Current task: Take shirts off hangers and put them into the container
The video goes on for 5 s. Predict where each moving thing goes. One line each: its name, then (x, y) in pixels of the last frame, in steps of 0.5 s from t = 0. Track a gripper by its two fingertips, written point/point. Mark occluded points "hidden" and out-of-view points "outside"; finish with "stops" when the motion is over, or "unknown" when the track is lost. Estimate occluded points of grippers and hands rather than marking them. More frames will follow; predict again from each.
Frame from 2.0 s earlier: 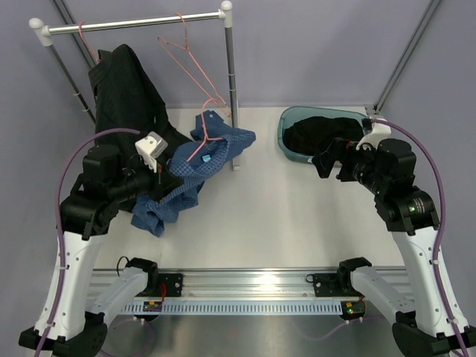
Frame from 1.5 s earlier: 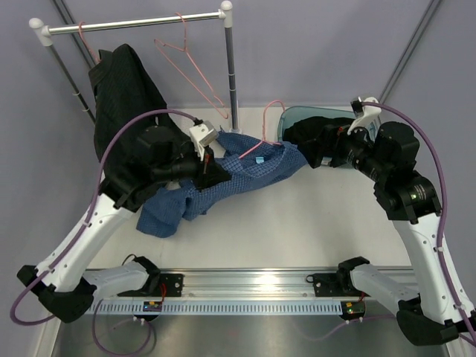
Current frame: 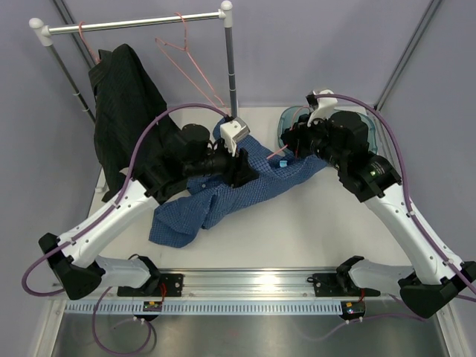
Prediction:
blue checked shirt: (232, 184) (233, 185) (233, 186) (235, 186) (235, 189) (237, 194) (240, 197) (246, 198) (250, 200) (254, 207) (257, 212)
pink wire hanger: (289, 153) (291, 154) (293, 155) (294, 156) (297, 158) (297, 159) (299, 157) (301, 153) (301, 152) (299, 156) (296, 163)
robot's left gripper: (252, 167)/(259, 175) (253, 155)/(267, 169) (258, 153)/(271, 164) (267, 158)/(267, 159) (256, 159)/(256, 159) (233, 172)/(233, 172) (230, 182)/(230, 182) (233, 184)/(233, 184) (237, 188)/(237, 188) (238, 196)/(245, 202) (218, 177)/(238, 194)
robot's right gripper: (285, 134)/(285, 134) (287, 138)/(287, 138) (291, 137)/(291, 137) (292, 137)/(292, 137) (301, 140)/(301, 140) (307, 142)/(307, 142) (310, 139)/(310, 139) (318, 134)/(318, 134) (317, 124)/(317, 124) (312, 130)/(312, 130) (307, 140)/(307, 140)

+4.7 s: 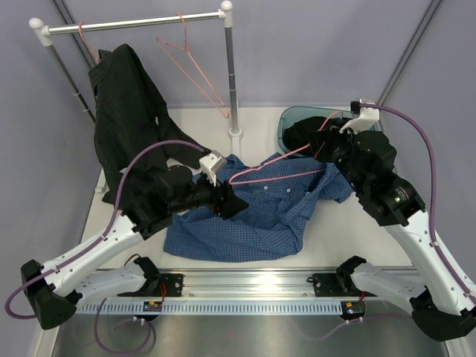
pink wire hanger: (297, 158) (295, 165) (287, 165) (285, 162) (282, 158) (275, 158) (236, 158) (187, 146) (155, 119) (139, 80) (145, 68)
robot's left gripper: (234, 192)/(248, 204) (205, 167)/(228, 184) (214, 149)/(235, 170) (246, 165)/(261, 183) (252, 173)/(253, 175) (246, 174)/(246, 174) (211, 187)/(211, 187) (171, 185)/(171, 185) (151, 149)/(151, 149) (134, 105)/(135, 105) (142, 98)/(142, 98)
robot's right gripper: (311, 133)/(311, 133) (305, 139)/(305, 139) (294, 139)/(294, 139) (289, 131)/(289, 131) (289, 130)/(289, 130) (277, 134)/(301, 130) (286, 144)/(312, 137) (285, 152)/(311, 146) (284, 160)/(310, 154) (286, 163)/(311, 157) (284, 165)/(310, 159)

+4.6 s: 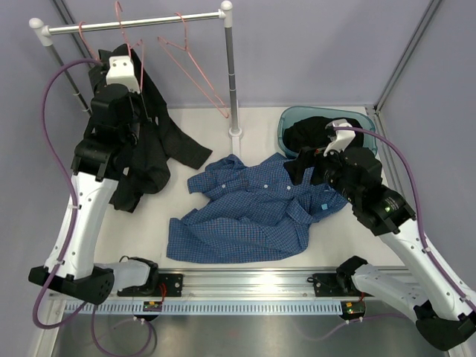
blue checked shirt: (257, 213) (257, 213) (257, 213) (257, 213) (257, 212) (255, 210) (259, 206) (278, 185) (311, 155) (318, 154) (317, 161)
pink wire hanger: (135, 70) (147, 69) (152, 71) (154, 76) (156, 77) (156, 74) (156, 75) (155, 77) (154, 73) stops
robot's left gripper: (135, 102)/(135, 102) (146, 101)/(146, 101) (142, 112)/(161, 110) (124, 119)/(156, 115) (118, 135)/(151, 131) (122, 141)/(155, 138) (123, 142)/(156, 140) (123, 144)/(155, 141) (125, 148)/(157, 145) (129, 152)/(160, 149) (129, 153)/(160, 149)
robot's right gripper: (286, 163)/(311, 157) (284, 168)/(309, 162) (280, 176)/(304, 171) (271, 190)/(295, 189) (271, 201)/(295, 206) (283, 199)/(284, 200) (290, 189)/(290, 189) (303, 136)/(303, 136) (350, 78)/(350, 78) (338, 110)/(338, 110) (331, 152)/(332, 154)

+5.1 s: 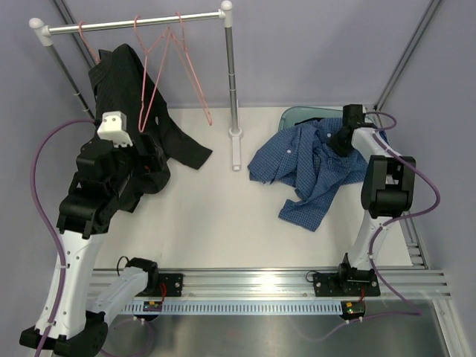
blue checked shirt: (317, 162) (318, 162) (318, 162) (320, 161) (324, 159) (328, 153) (326, 159) stops
robot's left gripper: (129, 153)/(160, 149) (132, 152)/(162, 149) (133, 152)/(163, 149) (132, 153)/(163, 150) (132, 153)/(163, 149) (132, 153)/(162, 150) (131, 154)/(162, 150) (131, 154)/(162, 150) (130, 155)/(161, 152) (141, 170)/(170, 169) (144, 171)/(173, 170)
robot's right gripper: (331, 149)/(335, 153) (307, 122)/(329, 135) (279, 165)/(300, 176) (285, 175)/(293, 180) (300, 153)/(300, 153) (345, 107)/(345, 107) (325, 144)/(325, 144) (324, 122)/(340, 134) (331, 149)/(348, 167) (321, 172)/(335, 188) (316, 171)/(331, 184)

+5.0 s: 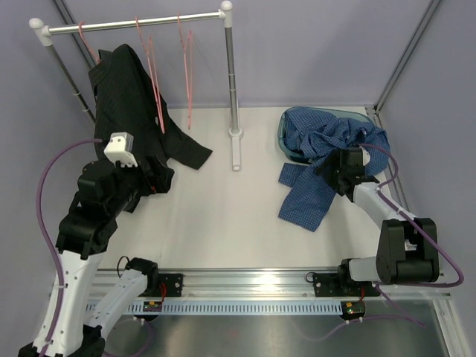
blue checked shirt: (327, 159) (327, 159) (327, 159) (329, 154) (330, 149) stops
robot's left gripper: (144, 171)/(173, 170) (144, 167)/(173, 166) (143, 167)/(172, 166) (140, 169)/(169, 167) (137, 168)/(167, 167) stops
robot's right gripper: (316, 171)/(331, 184) (313, 194)/(330, 208) (313, 211)/(327, 224) (319, 214)/(319, 214) (337, 139)/(337, 139) (339, 95)/(339, 95) (319, 138)/(321, 139) (343, 108)/(356, 122) (336, 177)/(348, 190) (312, 176)/(320, 183) (333, 137)/(333, 137)

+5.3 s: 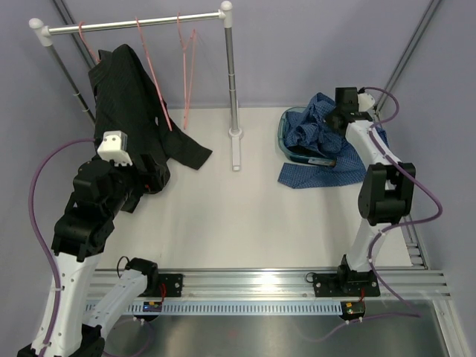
blue checked shirt: (332, 144) (332, 144) (332, 144) (332, 144) (332, 144) (332, 144) (333, 144) (334, 143) (327, 126) (324, 117) (324, 125)
robot's right gripper: (332, 124)/(332, 124) (323, 139)/(325, 142) (335, 126)/(347, 141) (310, 167)/(323, 178) (304, 177)/(315, 187) (305, 179)/(313, 187) (309, 185)/(313, 188) (323, 179)/(323, 179) (347, 98)/(347, 98) (320, 69)/(320, 69) (351, 138)/(351, 138)

